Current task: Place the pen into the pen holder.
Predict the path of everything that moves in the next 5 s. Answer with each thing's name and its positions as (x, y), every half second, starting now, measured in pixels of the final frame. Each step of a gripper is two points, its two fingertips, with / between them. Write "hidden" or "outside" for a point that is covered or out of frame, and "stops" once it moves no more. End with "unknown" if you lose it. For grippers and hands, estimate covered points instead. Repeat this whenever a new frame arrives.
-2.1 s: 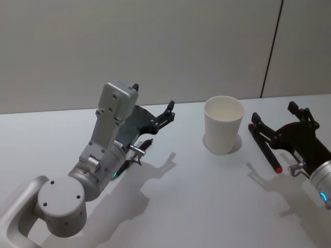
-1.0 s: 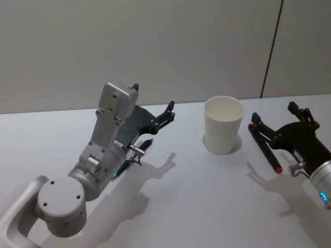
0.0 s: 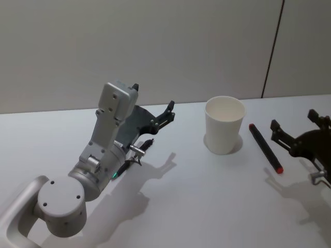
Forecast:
robot's right gripper: (273, 122)/(309, 111) (287, 126)/(325, 117) (296, 118)/outside (287, 116)/(323, 112) (274, 123)/(309, 120) (268, 128)/(302, 125) (258, 133)/(290, 128) (249, 140)/(280, 135) (244, 144)/(275, 139) (243, 145)/(272, 141) (245, 145)/(267, 142)

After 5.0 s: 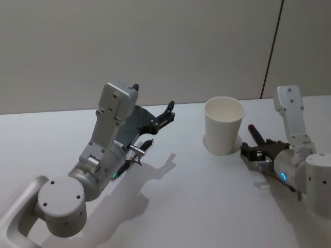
black marker with red ends: (265, 148) (265, 148) (265, 148) (265, 148) (263, 149) (263, 146) (263, 141) (264, 136) (270, 113) (279, 83) (272, 49)
robot's right gripper: (245, 145)/(267, 142) (247, 145)/(266, 142) (250, 144)/(265, 142) (252, 144)/(264, 142) (254, 143)/(263, 142) (255, 143)/(262, 143) (255, 143)/(261, 142) (257, 133)/(263, 132) (264, 110)/(271, 109) (273, 84)/(280, 82) (268, 51)/(276, 48)

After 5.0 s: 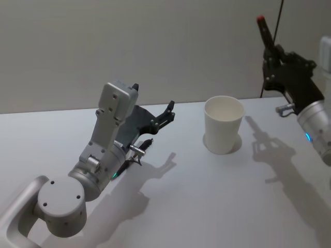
black marker with red ends: (272, 49) (253, 44) (235, 50) (225, 58) (221, 63) (214, 67) (207, 71) (213, 100) (228, 118) stops
robot's right gripper: (268, 51)/(276, 48) (248, 45)/(256, 42) (230, 50)/(237, 47) (221, 59)/(228, 55) (219, 64)/(225, 60) (212, 67)/(218, 64) (204, 72)/(210, 68) (197, 76)/(210, 68) (189, 81)/(215, 65) (189, 80)/(218, 61) (200, 69)/(233, 50)

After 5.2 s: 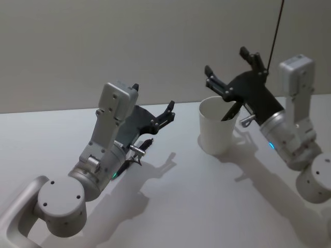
robot's left gripper: (137, 87)/(170, 104) (137, 87)/(170, 104) (137, 87)/(170, 104) (137, 87)/(170, 104) (137, 87)/(170, 104) (137, 87)/(170, 104) (137, 89)/(170, 106) (130, 98)/(162, 115) (123, 111)/(154, 129) (120, 126)/(149, 145) (118, 142)/(146, 160)
robot's right gripper: (209, 66)/(243, 49) (237, 69)/(274, 56) (263, 79)/(301, 69) (259, 95)/(296, 85) (254, 115)/(290, 104) stops

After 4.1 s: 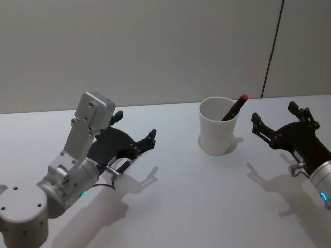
robot's left gripper: (122, 115)/(153, 133) (120, 130)/(149, 149) (118, 144)/(146, 162) (116, 148)/(143, 164) (115, 151)/(142, 166) (114, 153)/(140, 168) (112, 154)/(139, 168) (112, 154)/(139, 168) (115, 155)/(142, 169) (116, 155)/(143, 169) (117, 157)/(143, 171)

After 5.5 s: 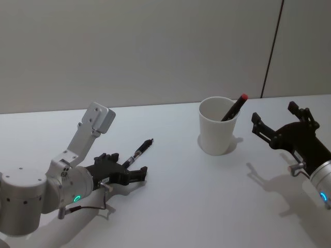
black pen with clear barrel: (132, 159) (132, 159) (132, 159) (133, 159) (134, 159) (133, 156) (130, 144) (125, 118) (135, 100) (165, 93) (193, 91)
robot's left gripper: (117, 158)/(144, 172) (116, 157)/(143, 171) (118, 157)/(141, 169) (123, 160)/(135, 166) (126, 162)/(130, 164) (126, 162)/(130, 164) (124, 149)/(127, 150) (115, 125)/(119, 126) (121, 101)/(125, 103) (151, 93)/(155, 96) (184, 100)/(188, 104)

